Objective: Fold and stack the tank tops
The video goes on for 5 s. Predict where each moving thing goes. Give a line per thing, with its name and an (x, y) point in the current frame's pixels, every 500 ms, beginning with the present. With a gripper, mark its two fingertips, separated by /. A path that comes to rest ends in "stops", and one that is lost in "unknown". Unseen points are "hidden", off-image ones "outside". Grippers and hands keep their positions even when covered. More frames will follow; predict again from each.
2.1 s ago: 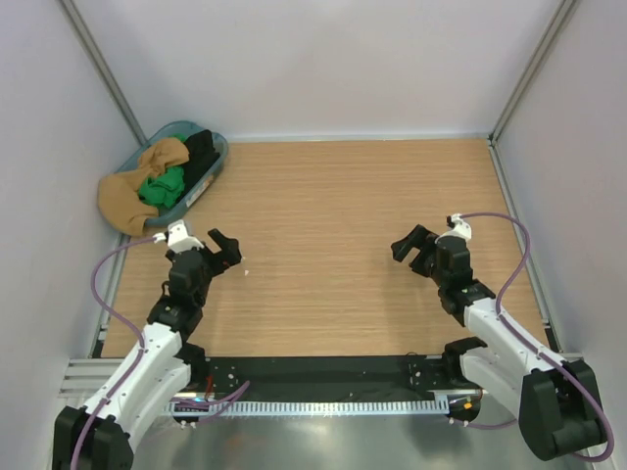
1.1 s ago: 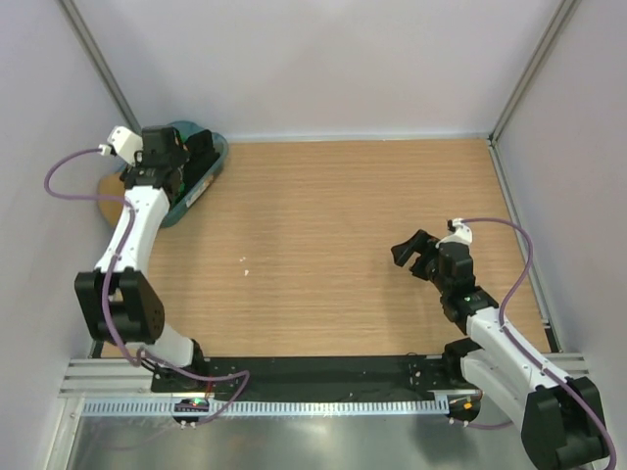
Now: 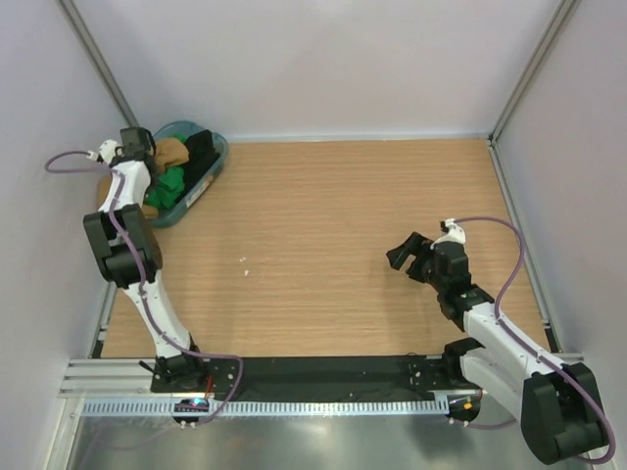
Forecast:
green tank top: (163, 186) (166, 174) (221, 169) (278, 230) (296, 255) (295, 255) (295, 255) (297, 253) (303, 249) stops
robot's left gripper: (147, 190)/(147, 190) (147, 137)/(147, 137) (192, 52)/(192, 52) (229, 120)/(229, 120) (185, 240)/(202, 213) (235, 239)/(261, 223) (245, 244)/(272, 234) (262, 243)/(263, 243) (238, 217)/(238, 217) (206, 273)/(227, 256) (259, 273)/(273, 267)
robot's right gripper: (389, 253)/(412, 262) (387, 254)/(410, 263) (386, 254)/(409, 262) (387, 253)/(410, 261) (363, 268)/(383, 270) (360, 257)/(376, 258) (359, 253)/(370, 254) (370, 253)/(370, 253) (393, 223)/(393, 223) (391, 260)/(401, 262) (390, 260)/(400, 262)

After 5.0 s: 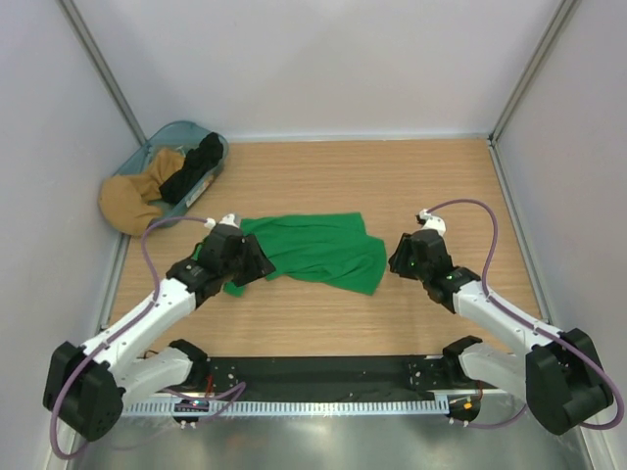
green tank top: (302, 251) (302, 251) (301, 251) (299, 253) (299, 252) (298, 241) (299, 245) (299, 230) (315, 259) (320, 213) (307, 226)
robot's left gripper: (259, 273)/(273, 267) (264, 278)/(280, 271) (265, 259)/(265, 259) (258, 266)/(258, 265) (257, 264)/(258, 264) (260, 230)/(260, 230) (250, 248)/(251, 248) (241, 198)/(241, 198) (215, 220)/(216, 220) (257, 177)/(257, 177) (223, 196)/(224, 196)
robot's right gripper: (390, 260)/(400, 262) (391, 260)/(400, 262) (388, 263)/(401, 266) (372, 264)/(388, 266) (365, 265)/(369, 265) (370, 216)/(370, 216) (389, 235)/(389, 235) (393, 186)/(393, 186) (446, 202)/(446, 202) (395, 159)/(395, 159) (421, 178)/(421, 178)

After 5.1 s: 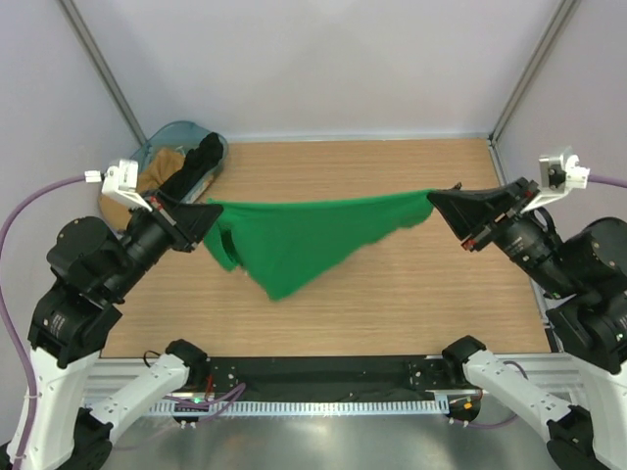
green tank top: (304, 235) (311, 276) (318, 253) (323, 233) (323, 233) (323, 233) (325, 234) (328, 237) (330, 239) (327, 239) (323, 240)
robot's left gripper: (222, 202)/(222, 202) (263, 194)/(263, 194) (288, 194)/(288, 194) (264, 188)/(289, 178) (271, 213)/(289, 207) (267, 230)/(284, 225) (267, 224)/(283, 219) (272, 222)/(288, 218) (289, 227)/(291, 227) (247, 195)/(247, 195) (237, 193)/(251, 180)
robot's right gripper: (429, 187)/(429, 187) (387, 176)/(387, 176) (383, 193)/(383, 193) (381, 166)/(397, 175) (393, 222)/(408, 230) (393, 270)/(406, 275) (388, 290)/(392, 291) (403, 291)/(403, 291) (404, 296)/(404, 296) (405, 299)/(405, 299) (406, 302)/(406, 302)

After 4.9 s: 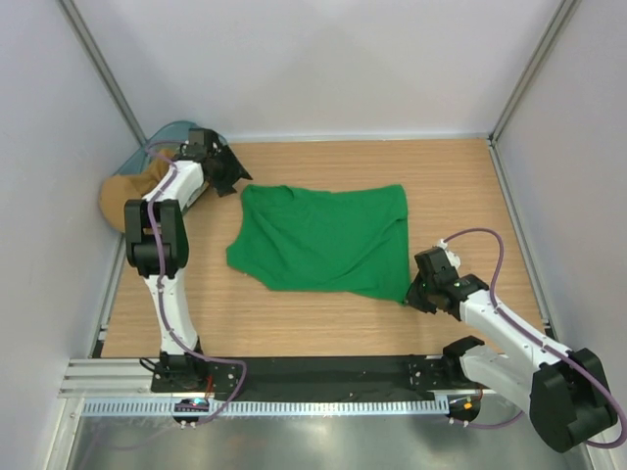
green tank top: (323, 240) (323, 240) (323, 240) (323, 240) (323, 240) (323, 243) (321, 252) (318, 261) stops
robot's left gripper: (237, 190)/(251, 178) (239, 209)/(259, 198) (227, 264)/(251, 253) (225, 280)/(246, 270) (233, 266)/(249, 257) (238, 256)/(239, 256) (223, 267)/(223, 267) (201, 285)/(224, 267) (244, 234)/(264, 222) (273, 212)/(292, 202) (281, 217)/(297, 209)
robot's right gripper: (406, 302)/(406, 302) (409, 299)/(410, 299) (409, 274)/(421, 280) (402, 289)/(416, 296) (406, 295)/(407, 295) (407, 296)/(407, 296) (415, 301)/(415, 301) (410, 286)/(421, 291) (389, 228)/(396, 230) (389, 200)/(397, 203) (395, 209)/(397, 210)

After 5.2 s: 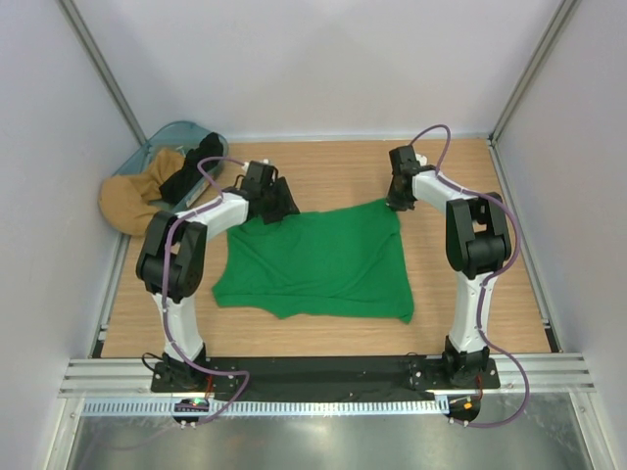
green tank top: (318, 261) (318, 261) (318, 261) (318, 261) (318, 261) (318, 261) (316, 258) (308, 244) (304, 238) stops
robot's left gripper: (283, 218)/(298, 211) (277, 217)/(293, 211) (277, 220)/(292, 214) (278, 216)/(290, 213) (280, 222)/(289, 219) (285, 217)/(285, 217) (283, 205)/(283, 205) (275, 182)/(275, 182) (275, 188)/(275, 188) stops
robot's right gripper: (394, 209)/(394, 209) (388, 206)/(396, 208) (390, 206)/(390, 206) (393, 203)/(393, 203) (392, 204)/(392, 204) (392, 204)/(392, 204) (394, 194)/(394, 194) (391, 173)/(391, 173) (374, 179)/(380, 181) (369, 181)/(376, 183) (369, 181)/(369, 181)

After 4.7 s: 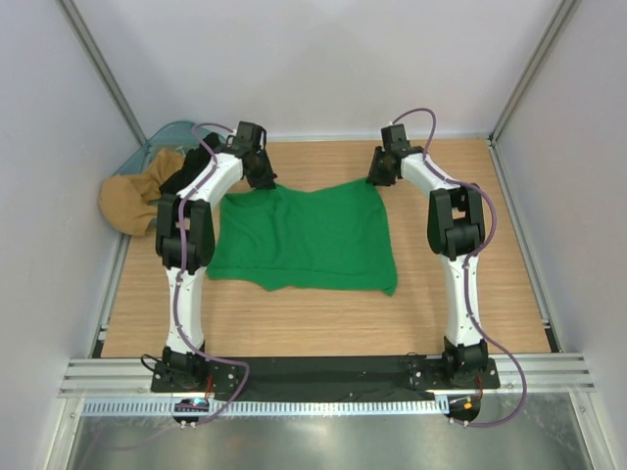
green tank top: (304, 238) (304, 238) (304, 237) (304, 242) (304, 246) (304, 248) (304, 252) (304, 254) (304, 253) (311, 249) (327, 242)
robot's left gripper: (274, 187)/(275, 187) (274, 188)/(274, 188) (275, 188)/(275, 188) (275, 207)/(275, 207) (270, 213)/(270, 213) (266, 229)/(266, 229) (261, 251)/(266, 250) (242, 242)/(265, 233) (231, 239)/(254, 229) (226, 241)/(250, 231) (223, 249)/(247, 239)
robot's right gripper: (367, 182)/(372, 184) (373, 181)/(373, 181) (387, 173)/(387, 173) (392, 195)/(392, 195) (395, 212)/(395, 212) (395, 224)/(395, 224) (396, 240)/(398, 241) (389, 226)/(403, 231) (376, 224)/(387, 228) (388, 217)/(388, 217) (399, 212)/(417, 218)

